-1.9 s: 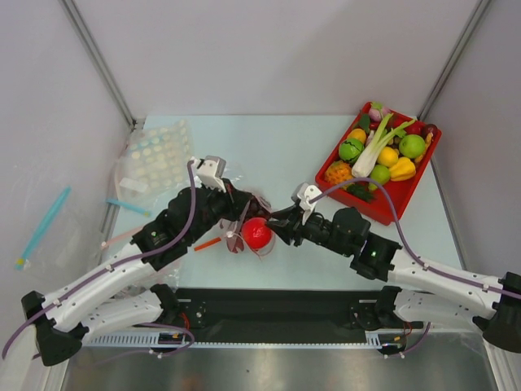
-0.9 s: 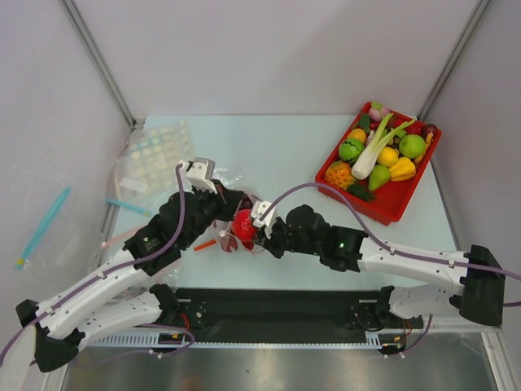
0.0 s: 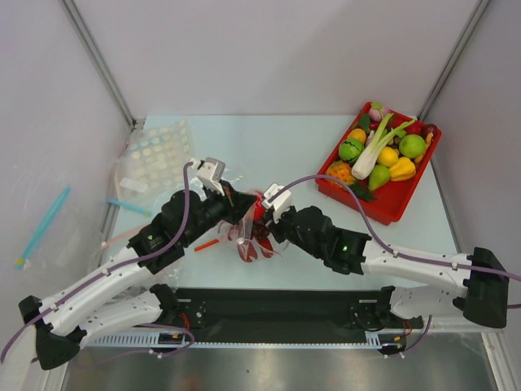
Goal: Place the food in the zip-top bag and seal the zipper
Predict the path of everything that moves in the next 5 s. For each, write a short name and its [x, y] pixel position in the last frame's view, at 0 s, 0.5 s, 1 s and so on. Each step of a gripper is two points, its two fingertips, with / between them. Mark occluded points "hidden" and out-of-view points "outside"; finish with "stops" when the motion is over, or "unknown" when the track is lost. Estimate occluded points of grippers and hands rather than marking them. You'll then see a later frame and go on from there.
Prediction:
clear zip-top bag with pink zipper: [253, 225] [251, 224] [249, 224] [247, 223] [279, 212] [294, 207] [291, 208] [291, 210] [287, 227] [279, 244] [278, 242]
red tomato: [254, 207] [250, 207] [246, 207] [242, 207] [266, 200] [276, 197] [274, 198] [275, 201] [277, 215] [276, 228] [279, 226]
dark purple grapes: [260, 225] [259, 223] [258, 221] [257, 218] [286, 205] [297, 199] [295, 199] [294, 204] [289, 229] [283, 251] [285, 250]
red toy lobster: [250, 240] [248, 239] [247, 239] [245, 238] [279, 228] [294, 222] [292, 223] [288, 227] [274, 243] [262, 256] [265, 254]
clear zip-top bag with orange zipper: [209, 206] [209, 206] [209, 206] [209, 206] [222, 216] [226, 220] [224, 219] [223, 220] stops
robot's left gripper: [256, 196]/[256, 196] [256, 197]/[256, 197] [254, 195]/[254, 195] [246, 192]/[246, 192] [253, 191]/[273, 202] [271, 208]/[289, 230] [281, 216]/[298, 237] [294, 217]/[294, 217] [276, 218]/[276, 218] [272, 231]/[272, 231] [278, 224]/[278, 224]
robot's right gripper: [262, 215]/[262, 215] [261, 214]/[261, 214] [265, 214]/[277, 204] [268, 214]/[285, 201] [297, 193]/[297, 193] [312, 184]/[312, 184] [311, 186]/[311, 186] [309, 187]/[309, 187] [310, 199]/[324, 186] [297, 240]/[299, 220] [267, 252]/[270, 235]

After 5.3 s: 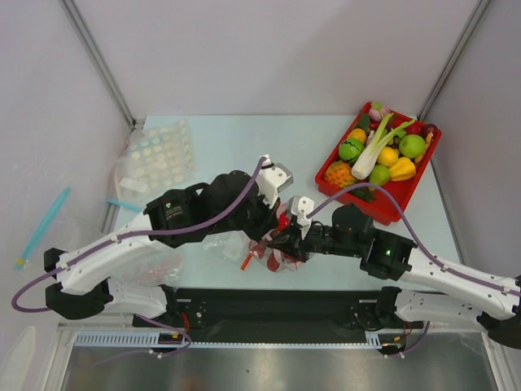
clear zip-top bag with pink zipper: [279, 240] [297, 240] [303, 246] [303, 252] [301, 255] [296, 256] [291, 254] [293, 258] [290, 256] stops
red tomato: [281, 224] [300, 229] [307, 235] [305, 240] [300, 242] [298, 241] [298, 238] [297, 243] [292, 241] [287, 238] [291, 240]
dark purple grapes: [288, 249] [302, 248] [303, 256] [301, 264] [298, 268] [296, 268] [296, 264] [293, 268] [290, 265] [289, 263] [295, 262]
red toy lobster: [269, 252] [282, 244] [287, 249] [287, 257] [285, 261] [280, 261] [279, 260] stops
robot's left gripper: [278, 223]/[278, 223] [249, 207]/[267, 229] [263, 206]/[275, 225] [277, 214]/[282, 241] [285, 234]/[285, 236] [275, 237]/[275, 237] [276, 234]/[276, 234] [278, 240]/[278, 240] [274, 241]/[274, 241] [267, 230]/[271, 245] [273, 225]/[280, 251]
robot's right gripper: [267, 242]/[267, 241] [279, 235]/[279, 235] [284, 240]/[284, 240] [283, 245]/[283, 245] [280, 251]/[280, 251] [279, 256]/[282, 235] [291, 258]/[299, 220] [275, 251]/[287, 218] [274, 246]/[283, 224] [277, 239]/[277, 239] [286, 238]/[286, 238]

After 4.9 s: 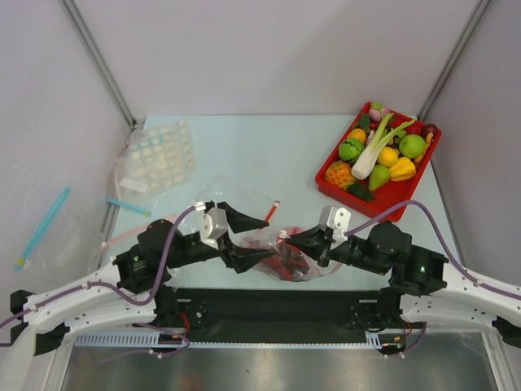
clear zip-top bag with pink zipper: [287, 255] [287, 257] [287, 259] [284, 262] [280, 262] [273, 261] [266, 261] stops
red tomato: [291, 240] [291, 241] [290, 244] [287, 247] [283, 246] [278, 246] stops
dark purple grapes: [296, 262] [295, 263] [292, 267] [288, 270] [285, 269] [282, 270] [279, 271] stops
red toy lobster: [275, 261] [276, 262] [275, 266] [271, 268] [268, 267] [262, 267] [256, 266] stops
robot's left gripper: [270, 225]/[277, 250] [278, 233]/[281, 243] [282, 241]/[282, 241] [284, 247]/[284, 247] [281, 246]/[281, 246] [273, 245]/[273, 245] [253, 234]/[253, 234] [214, 207]/[214, 207] [219, 200]/[238, 219] [252, 212]/[267, 242] [266, 224]/[277, 252]
robot's right gripper: [286, 238]/[286, 238] [285, 241]/[285, 241] [281, 253]/[287, 231] [281, 250]/[284, 236] [280, 245]/[281, 243] stops

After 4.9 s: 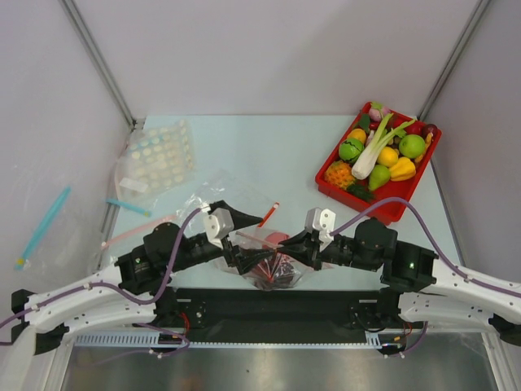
clear zip-top bag with pink zipper: [270, 260] [264, 260] [257, 260] [248, 256] [243, 255] [231, 250] [231, 223] [268, 199] [280, 202] [269, 249] [266, 265]
red tomato: [278, 246] [276, 244] [271, 243] [261, 237] [251, 236] [229, 227] [231, 211] [264, 183] [272, 190] [267, 242] [265, 259]
dark purple grapes: [280, 275] [278, 273] [274, 273] [265, 273] [258, 267] [249, 239] [244, 214] [278, 196] [286, 204] [277, 242] [274, 255]
red toy lobster: [259, 264] [257, 263] [252, 261] [238, 257] [234, 262] [226, 261] [224, 236] [259, 213] [269, 210] [252, 252] [247, 266]
clear zip-top bag with orange zipper: [223, 213] [223, 213] [223, 213] [223, 213] [223, 213] [223, 212] [215, 203] [213, 198] [211, 194] [209, 190] [208, 188]
robot's left gripper: [264, 221]/[276, 249] [271, 239]/[273, 243] [265, 239]/[265, 239] [237, 225]/[237, 225] [221, 213]/[221, 213] [216, 209]/[216, 209] [229, 196]/[229, 196] [257, 165]/[257, 165] [287, 200]/[289, 201] [287, 214]/[296, 223] [240, 195]/[267, 206]
robot's right gripper: [277, 247]/[278, 245] [279, 246]/[280, 244] [276, 244]/[277, 242] [275, 239]/[276, 236] [291, 234]/[292, 232] [293, 238]/[306, 216] [295, 219]/[319, 200] [325, 196]/[352, 187] [325, 195]/[352, 186] [323, 194]/[350, 186] [308, 196]/[335, 188]

